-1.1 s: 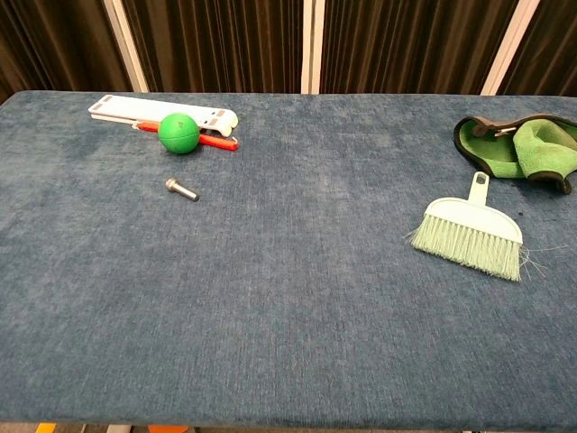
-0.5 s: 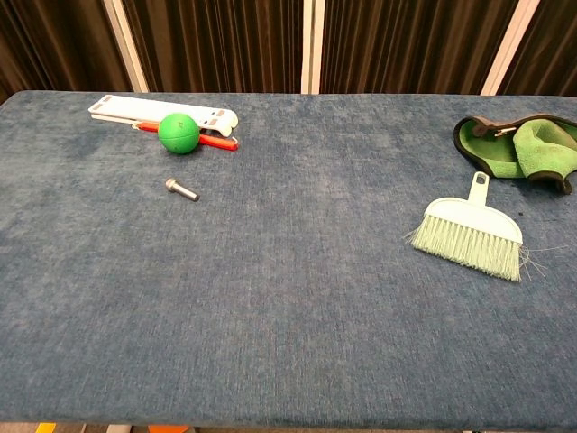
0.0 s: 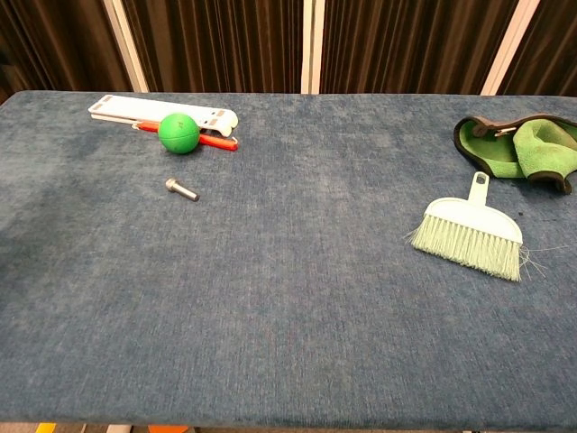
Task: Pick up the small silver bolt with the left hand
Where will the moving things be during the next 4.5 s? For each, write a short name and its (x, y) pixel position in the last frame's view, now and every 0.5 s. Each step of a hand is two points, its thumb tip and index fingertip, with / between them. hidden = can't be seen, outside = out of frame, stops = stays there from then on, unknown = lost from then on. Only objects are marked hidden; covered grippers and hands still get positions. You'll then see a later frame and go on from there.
small silver bolt: (181, 189) (181, 189) (181, 189) (181, 189) (182, 189) (179, 189) (178, 186) (166, 188) (148, 192) (134, 194)
left robot hand: outside (142, 202)/(179, 170) (163, 195)/(189, 175) (181, 196)/(197, 182) (185, 197)/(194, 186) (184, 198)/(191, 188) (178, 193)/(185, 182) (164, 191)/(169, 179) (148, 192)/(152, 181) (134, 191)/(140, 181)

